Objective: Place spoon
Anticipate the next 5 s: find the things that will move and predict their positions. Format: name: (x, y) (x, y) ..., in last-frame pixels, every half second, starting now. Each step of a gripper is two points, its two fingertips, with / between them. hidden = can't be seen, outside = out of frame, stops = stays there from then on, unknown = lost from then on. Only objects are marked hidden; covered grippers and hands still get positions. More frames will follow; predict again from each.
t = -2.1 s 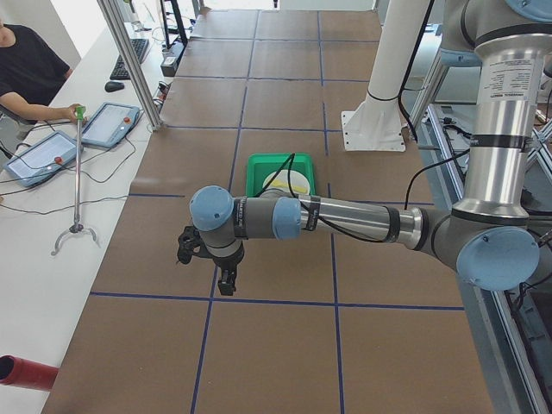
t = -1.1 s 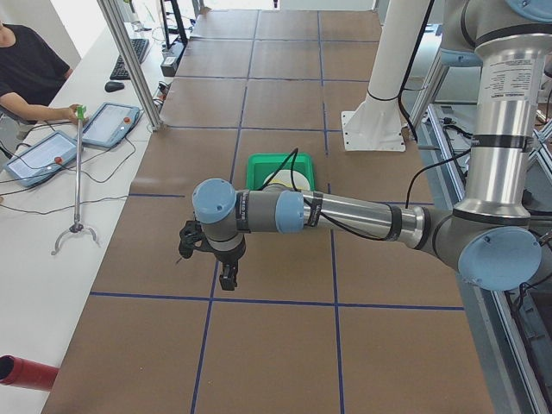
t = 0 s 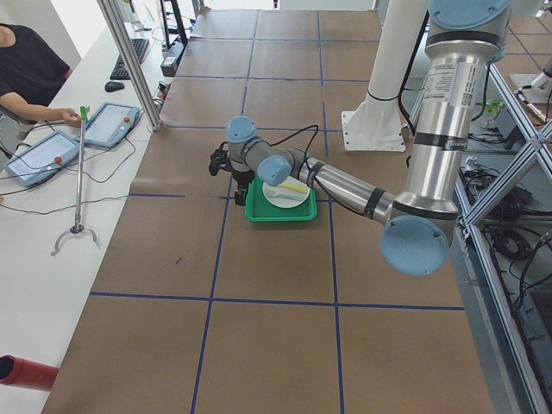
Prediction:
yellow plastic spoon: (287, 185) (287, 185) (287, 185) (287, 185) (287, 185) (287, 186) (287, 187) (286, 184) (283, 175) (280, 165) (278, 165)
robot's left gripper: (241, 206)/(248, 185) (263, 196)/(267, 181) (276, 190)/(280, 177) (282, 190)/(285, 178) (282, 191)/(286, 180) (284, 192)/(287, 182) (285, 193)/(288, 183) (287, 191)/(288, 187) (287, 187)/(287, 184) (280, 169)/(280, 167) (275, 166)/(274, 163)

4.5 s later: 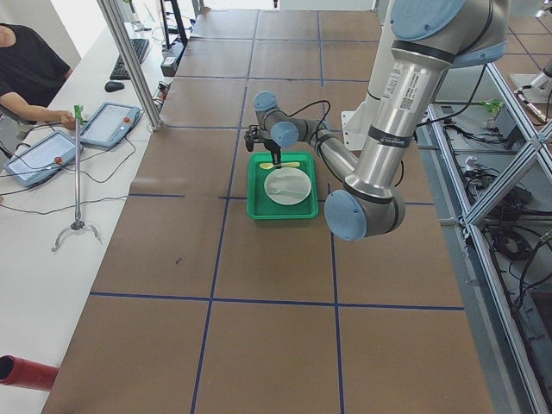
robot's left gripper: (279, 169)/(279, 166) (275, 166)/(275, 164) (275, 168)/(275, 163) (249, 163)/(248, 152) (216, 185)/(217, 173) (192, 255)/(197, 239) (194, 284)/(201, 262) (221, 288)/(228, 256) (236, 297)/(241, 264) stops

